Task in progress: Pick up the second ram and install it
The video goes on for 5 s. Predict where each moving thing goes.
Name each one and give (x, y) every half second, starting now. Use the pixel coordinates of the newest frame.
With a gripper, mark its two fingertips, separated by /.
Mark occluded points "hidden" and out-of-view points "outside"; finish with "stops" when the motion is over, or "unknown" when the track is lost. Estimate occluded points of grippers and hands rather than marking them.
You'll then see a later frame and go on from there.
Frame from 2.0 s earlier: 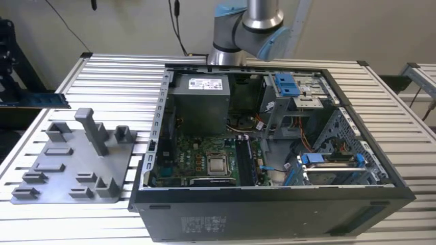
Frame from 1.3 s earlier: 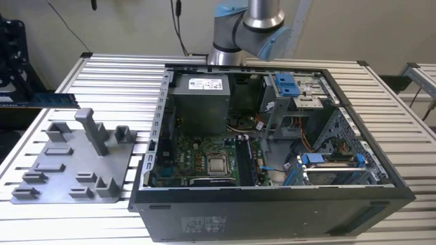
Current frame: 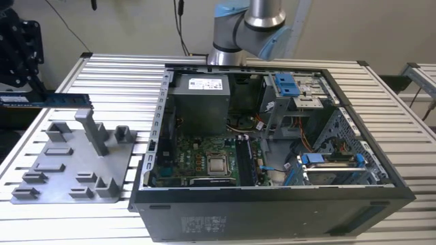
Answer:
blue RAM stick: (44, 100) (48, 100) (54, 100) (59, 100) (65, 100) (72, 100) (78, 100) (85, 100) (92, 100) (99, 100) (106, 100)
gripper: (41, 101)/(39, 102) (46, 101)/(44, 102) (51, 101)/(50, 102) (57, 100)/(55, 102) (62, 100)/(61, 102) (68, 100)/(67, 102) (75, 100)/(74, 102) (82, 100)/(81, 102) (89, 100)/(88, 102) (96, 100)/(95, 102) (102, 100)/(102, 102)

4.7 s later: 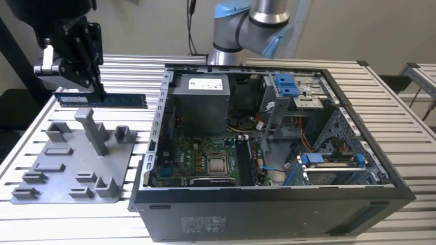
blue RAM stick: (102, 100) (109, 100) (115, 100) (121, 100) (127, 100) (133, 100) (140, 100) (146, 101) (155, 101) (163, 101) (171, 101)
gripper: (98, 100)/(98, 102) (105, 100)/(104, 102) (111, 100)/(111, 102) (118, 100)/(117, 102) (124, 100)/(123, 102) (130, 100)/(129, 102) (137, 100)/(136, 102) (143, 100)/(143, 102) (151, 100)/(150, 102) (159, 100)/(159, 102) (168, 100)/(168, 102)

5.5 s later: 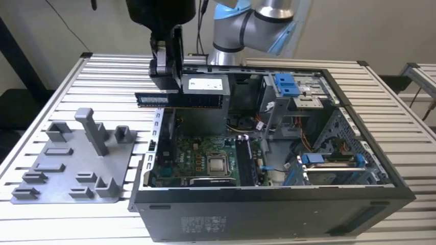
blue RAM stick: (179, 101) (186, 101) (193, 101) (200, 101) (207, 101) (214, 101) (221, 101) (228, 101) (234, 101) (240, 101) (245, 101)
gripper: (176, 100)/(176, 102) (184, 100)/(184, 102) (191, 100)/(191, 102) (198, 100)/(198, 102) (204, 100)/(204, 102) (211, 100)/(211, 102) (218, 100)/(218, 101) (225, 100)/(225, 101) (232, 100)/(232, 101) (238, 100)/(238, 101) (243, 100)/(243, 101)

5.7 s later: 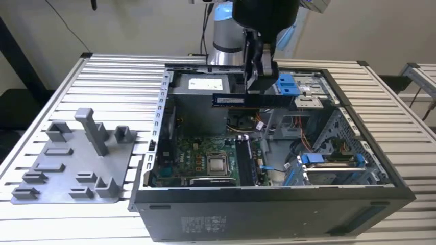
blue RAM stick: (253, 101) (259, 101) (264, 101) (269, 101) (273, 101) (274, 99) (272, 95) (270, 91) (268, 87) (264, 82) (261, 77)
gripper: (250, 100)/(250, 101) (255, 100)/(256, 101) (261, 100)/(261, 101) (266, 99)/(267, 101) (270, 99)/(271, 101) (270, 97)/(270, 99) (268, 93)/(269, 95) (267, 89)/(267, 91) (264, 85)/(264, 86) (261, 80)/(261, 81) (257, 74)/(258, 76)

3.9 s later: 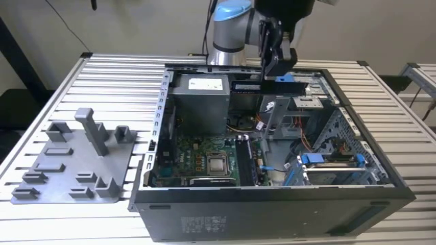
blue RAM stick: (268, 88) (265, 83) (262, 78) (260, 73) stops
gripper: (265, 86)/(265, 87) (261, 81)/(262, 82) (258, 76)/(258, 77) (256, 71)/(256, 72) stops

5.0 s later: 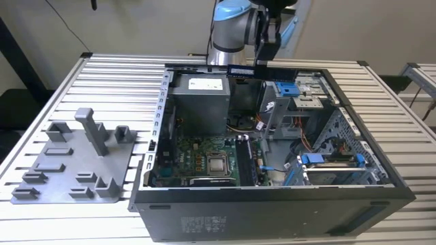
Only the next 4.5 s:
blue RAM stick: (262, 73) (262, 74) (263, 75) (263, 77) (263, 78) (264, 79) stops

